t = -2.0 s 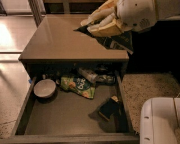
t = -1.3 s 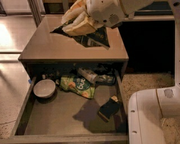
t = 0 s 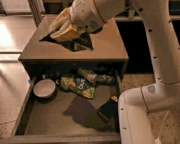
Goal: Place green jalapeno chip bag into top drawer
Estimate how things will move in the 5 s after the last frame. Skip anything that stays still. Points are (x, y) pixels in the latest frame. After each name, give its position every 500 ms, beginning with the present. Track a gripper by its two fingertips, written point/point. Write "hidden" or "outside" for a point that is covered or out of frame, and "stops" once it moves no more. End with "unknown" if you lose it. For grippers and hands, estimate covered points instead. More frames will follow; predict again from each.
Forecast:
green jalapeno chip bag: (71, 39) (89, 44) (105, 51) (112, 48) (124, 45) (136, 45) (144, 48) (154, 52) (168, 58) (165, 59) (156, 62)
robot gripper with yellow fingers: (50, 30)/(51, 36) (70, 35)/(71, 40) (87, 41)/(87, 46) (94, 37)/(94, 42) (106, 33)/(106, 37) (119, 30)/(119, 35) (127, 33)/(127, 37) (138, 37)/(137, 41) (153, 43)/(152, 48) (150, 45)/(149, 49) (141, 49)/(141, 53)

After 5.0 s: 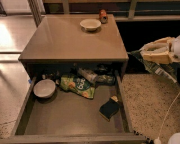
green jalapeno chip bag: (156, 62) (146, 70) (136, 79) (135, 80) (132, 82) (128, 84) (118, 91) (117, 92) (116, 97) (114, 100) (111, 103)
robot gripper with yellow fingers: (141, 49)/(141, 53) (131, 57)/(131, 60) (120, 67)/(122, 71) (119, 68)/(121, 71) (116, 71)/(118, 74) (113, 74)/(115, 77) (103, 83)/(105, 85) (103, 85)/(104, 87) (102, 90)/(103, 93) (99, 93)/(100, 96) (97, 96)/(98, 99)

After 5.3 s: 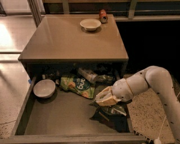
green jalapeno chip bag: (110, 105) (108, 106) (105, 107) (104, 108) (102, 109) (100, 112) (98, 114) (98, 115) (97, 116) (96, 117) (95, 116)
robot gripper with yellow fingers: (95, 98)/(96, 101) (94, 100)/(95, 102) (91, 102)/(92, 105) (90, 103)/(91, 105) (88, 105)/(89, 107) (86, 108)/(87, 110) (85, 110)/(86, 112) (84, 112)/(85, 114) (83, 114)/(84, 116) (83, 113)/(85, 119) (84, 105)/(90, 126)

